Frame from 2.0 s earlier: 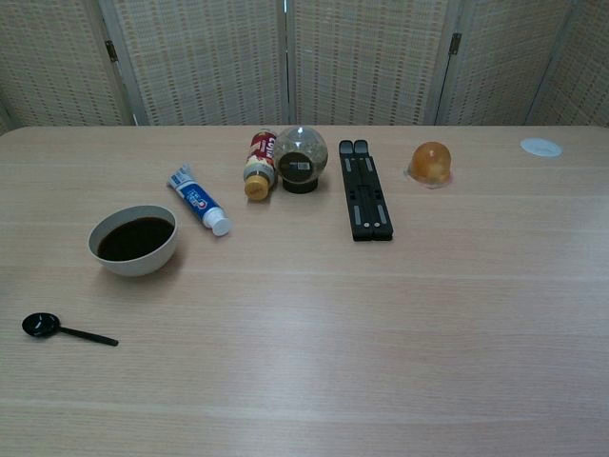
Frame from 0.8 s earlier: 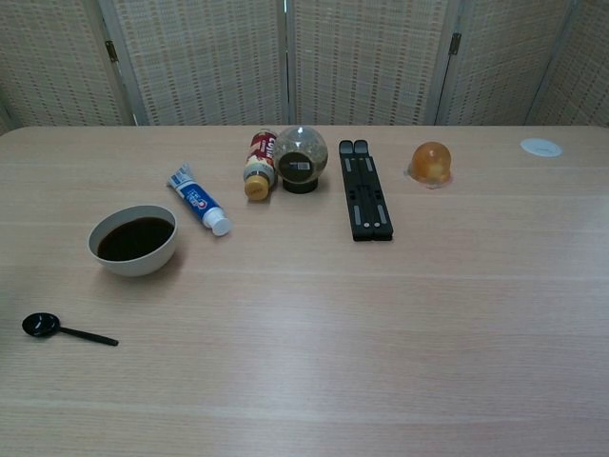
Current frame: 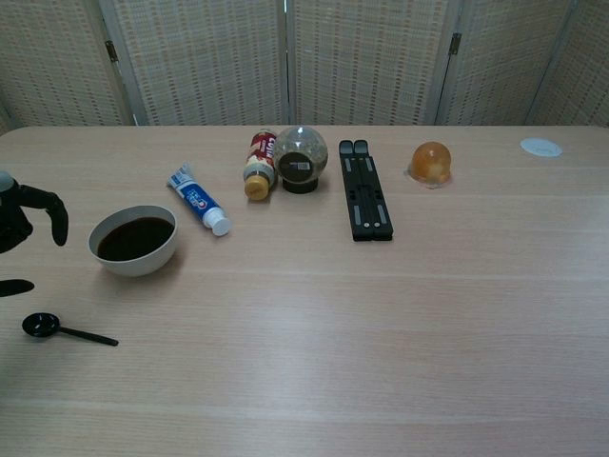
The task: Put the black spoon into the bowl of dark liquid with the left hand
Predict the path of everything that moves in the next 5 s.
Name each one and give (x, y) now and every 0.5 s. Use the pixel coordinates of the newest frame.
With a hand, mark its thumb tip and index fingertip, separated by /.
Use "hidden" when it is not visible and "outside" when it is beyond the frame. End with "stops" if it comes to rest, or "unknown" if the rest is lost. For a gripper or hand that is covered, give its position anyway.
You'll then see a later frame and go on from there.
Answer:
black plastic spoon: (66, 329) (66, 329) (66, 329) (66, 329) (66, 329) (66, 329) (69, 326) (67, 323) (64, 317) (69, 288) (114, 217)
left robot hand: (32, 286)/(60, 244) (56, 314)/(76, 285) (77, 334)/(91, 314) (88, 344)/(100, 327) (93, 346)/(103, 332) (97, 345)/(104, 334) (99, 343)/(103, 336) (98, 340)/(101, 333) (94, 334)/(98, 328) (96, 295)/(100, 288) (132, 204)/(136, 196)

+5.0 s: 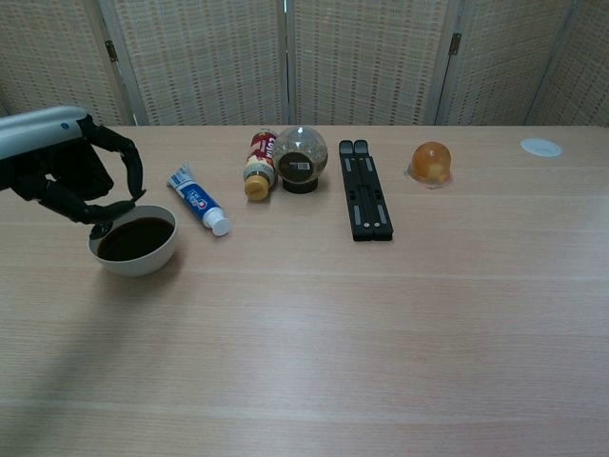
black plastic spoon: (114, 217) (150, 196) (153, 217) (137, 227) (148, 230) (148, 228) (138, 230) stops
left robot hand: (132, 204)/(136, 196) (163, 174)/(164, 166) (167, 197)/(167, 190) (157, 209)/(156, 203) (169, 214)/(169, 207) (169, 209)/(169, 203) (157, 215)/(157, 209) (165, 217)/(165, 211) (157, 217)/(157, 211) (163, 221)/(163, 215) (161, 216)/(162, 210)

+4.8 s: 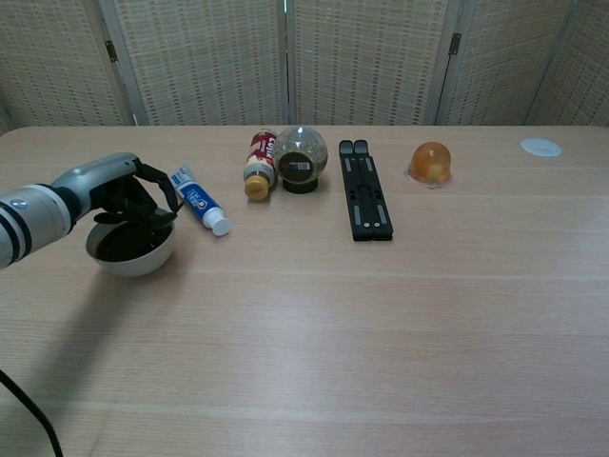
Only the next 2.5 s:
black plastic spoon: (152, 229) (121, 232) (139, 238) (130, 236) (127, 237) (141, 245)
left robot hand: (175, 215)/(176, 209) (141, 218)/(142, 211) (163, 228)/(164, 222) (152, 225)/(153, 219) (142, 219)/(142, 200) (133, 203)/(132, 134)

